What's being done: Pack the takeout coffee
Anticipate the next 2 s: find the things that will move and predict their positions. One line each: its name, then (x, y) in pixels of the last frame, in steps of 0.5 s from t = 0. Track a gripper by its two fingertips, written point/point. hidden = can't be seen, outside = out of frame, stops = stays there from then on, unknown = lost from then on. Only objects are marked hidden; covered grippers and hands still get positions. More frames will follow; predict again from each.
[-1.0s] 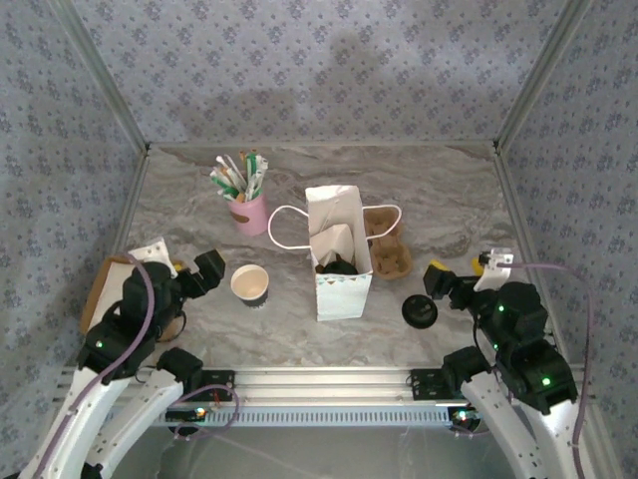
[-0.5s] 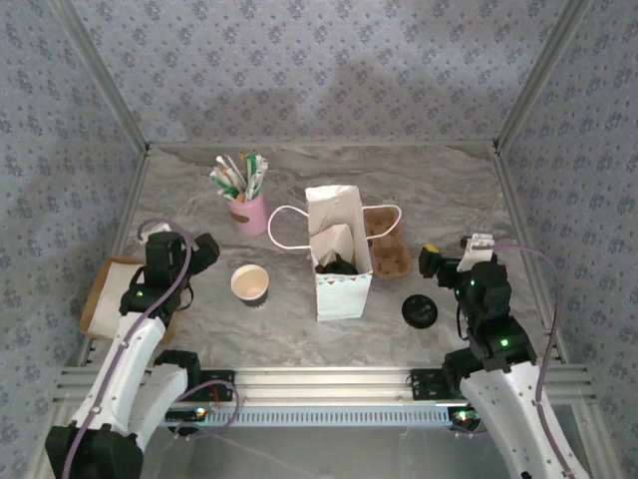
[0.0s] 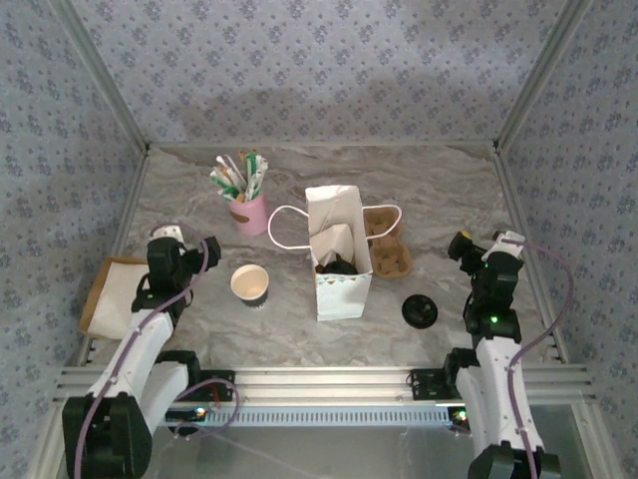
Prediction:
robot's left gripper: (175, 251)/(209, 240) (186, 240)/(219, 236) (187, 230)/(221, 228) stops
robot's right gripper: (464, 235)/(500, 251) (455, 233)/(489, 248) (449, 228)/(483, 239) (431, 226)/(467, 231) (429, 226)/(464, 230)

